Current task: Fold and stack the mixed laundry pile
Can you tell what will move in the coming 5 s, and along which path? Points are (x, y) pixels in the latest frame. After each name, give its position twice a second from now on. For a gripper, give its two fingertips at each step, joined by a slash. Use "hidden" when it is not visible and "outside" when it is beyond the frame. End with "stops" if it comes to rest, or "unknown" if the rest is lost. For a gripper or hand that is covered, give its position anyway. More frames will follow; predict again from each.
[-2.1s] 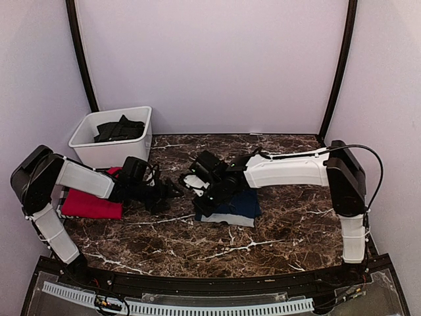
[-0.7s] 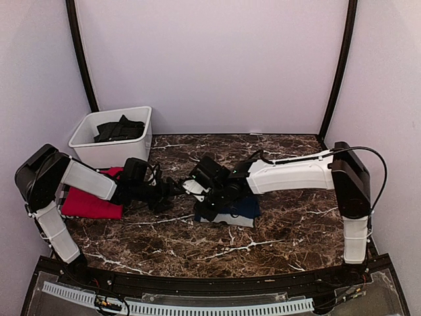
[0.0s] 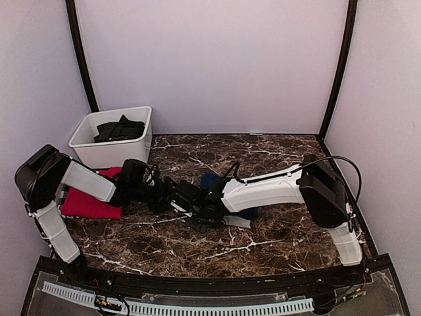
navy T-shirt with grey trim: (225, 201) (228, 201) (221, 204) (208, 206) (181, 204) (145, 193) (120, 185) (113, 180) (106, 181) (100, 186) (97, 188)
robot's left gripper: (173, 205)/(184, 191) (177, 206)/(189, 190) (193, 210)/(202, 194) (195, 212)/(197, 209) (161, 205)/(162, 204) (130, 189)/(132, 189) (111, 180)/(113, 180) (103, 172)/(104, 172) (92, 178)/(94, 178) (72, 184)/(87, 185) (47, 171)/(70, 164)
robot's right gripper: (197, 217)/(198, 215) (199, 213)/(199, 212) (194, 213)/(194, 212) (184, 215)/(186, 212) (176, 211)/(193, 186) (188, 215)/(205, 193) (187, 214)/(204, 192) (188, 213)/(205, 191) (188, 213)/(204, 191) (188, 212)/(205, 191) (198, 195)/(217, 177)

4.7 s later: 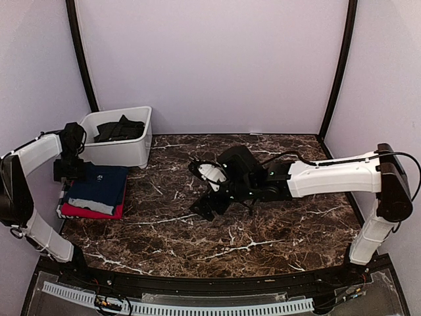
dark pinstriped shirt: (120, 133) (120, 133) (120, 133) (120, 133) (120, 133) (120, 133) (121, 79) (194, 98) (239, 169) (247, 196) (247, 196)
robot's left gripper: (61, 180)/(79, 179) (53, 163)/(76, 153) (64, 122)/(85, 108) (96, 111)/(115, 102) (106, 140)/(124, 135) (115, 138)/(117, 137) (109, 61)/(111, 60) (179, 41)/(183, 36) (169, 113)/(186, 105) (188, 171)/(204, 173) (196, 210)/(212, 213)
robot's right gripper: (191, 209)/(208, 188) (212, 179)/(232, 164) (264, 141)/(285, 136) (276, 146)/(296, 144) (271, 151)/(291, 150) (271, 151)/(290, 150) (273, 151)/(291, 150) (283, 149)/(301, 149) (283, 157)/(302, 156) (259, 176)/(276, 176) (243, 191)/(257, 191)

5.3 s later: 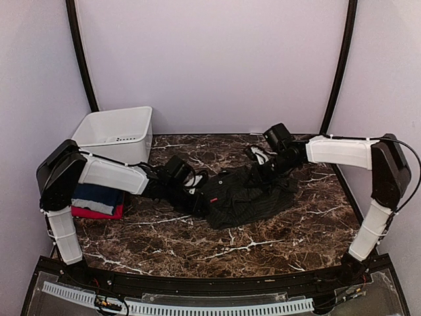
dark pinstriped shirt: (247, 196) (236, 132) (212, 144) (281, 180) (281, 164) (280, 150) (267, 150) (256, 173) (267, 212) (262, 217) (257, 221)
robot's left gripper: (206, 213)/(208, 213) (186, 98)/(186, 98) (179, 90)/(192, 91) (189, 195)/(202, 203) (227, 219)/(239, 234) (230, 220)/(242, 233) (214, 204)/(215, 205) (169, 140)/(170, 141) (216, 223)/(216, 225) (188, 231)/(193, 245) (180, 196)/(192, 207)
robot's right gripper: (245, 186)/(245, 186) (262, 56)/(262, 56) (293, 56)/(293, 56) (293, 97)/(293, 97) (301, 74)/(301, 74) (303, 48)/(304, 48) (302, 45)/(302, 45) (316, 101)/(317, 101) (319, 164)/(328, 169) (307, 159)/(323, 166) (264, 191)/(280, 185)

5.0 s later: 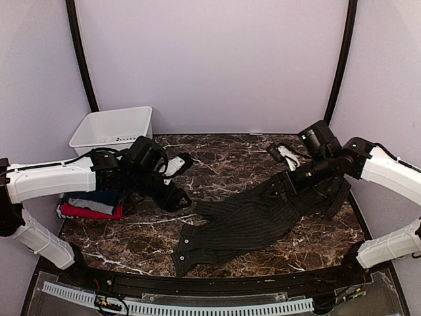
dark pinstriped shirt: (257, 222) (257, 222) (258, 213) (268, 206) (284, 204) (286, 213) (285, 214) (285, 214) (285, 214) (273, 169) (256, 170)
robot's left gripper: (179, 194)/(191, 204) (187, 203)/(200, 208) (204, 208)/(205, 208) (169, 165)/(169, 165) (155, 148)/(155, 149) (184, 249)/(186, 254) (182, 177)/(194, 185) (203, 201)/(214, 201) (215, 202)/(216, 202) (177, 94)/(178, 94) (169, 112)/(169, 112)
robot's right gripper: (261, 196)/(276, 189) (242, 235)/(258, 222) (251, 204)/(251, 203) (327, 116)/(327, 116) (395, 86)/(395, 86) (359, 95)/(360, 95) (356, 98)/(356, 98) (356, 98)/(357, 98) (355, 100)/(356, 101) (410, 45)/(411, 45) (378, 54)/(378, 54)

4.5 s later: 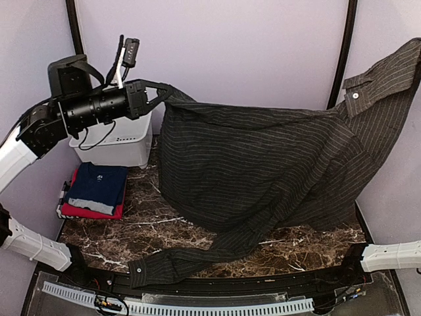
dark pinstriped shirt: (272, 165) (255, 171) (238, 176) (226, 176) (225, 182) (225, 183) (226, 182) (223, 168) (223, 171) stops
robot's left gripper: (174, 91)/(174, 91) (168, 111)/(168, 111) (176, 117)/(176, 117) (172, 117)/(186, 114) (181, 166)/(198, 171) (185, 238)/(199, 254) (212, 253)/(212, 254) (201, 121)/(202, 120) (205, 144)/(206, 144) (202, 146)/(202, 146) (200, 149)/(201, 148)
robot's right gripper: (415, 42)/(415, 42) (373, 53)/(374, 54) (305, 82)/(306, 82) (274, 109)/(290, 112) (285, 112)/(302, 118) (277, 150)/(290, 153) (280, 156)/(292, 160) (285, 161)/(292, 162) (243, 186)/(249, 183) (226, 185)/(232, 180) (242, 189)/(242, 189)

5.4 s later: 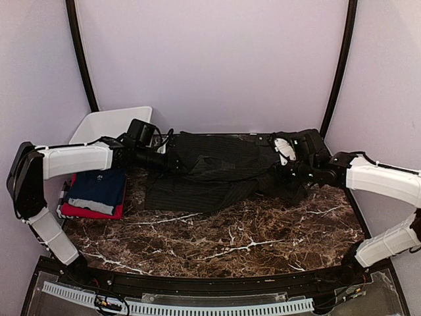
dark pinstriped shirt: (225, 172) (230, 178) (231, 179) (232, 180) (233, 180) (233, 180) (236, 184) (239, 188) stops
robot's left gripper: (189, 173)/(192, 172) (192, 219)/(199, 226) (213, 185)/(226, 189) (222, 199)/(226, 200) (219, 202)/(223, 203) (220, 206)/(221, 206) (231, 229)/(231, 230) (222, 255)/(222, 267) (181, 196)/(190, 197) (166, 214)/(173, 214) (221, 220)/(231, 230)
robot's right gripper: (269, 171)/(269, 171) (291, 177)/(291, 177) (296, 189)/(296, 189) (302, 190)/(303, 190) (304, 189)/(305, 189) (305, 189)/(305, 189) (309, 189)/(309, 189) (298, 200)/(309, 203) (287, 181)/(302, 185) (282, 179)/(295, 182) (279, 175)/(290, 178)

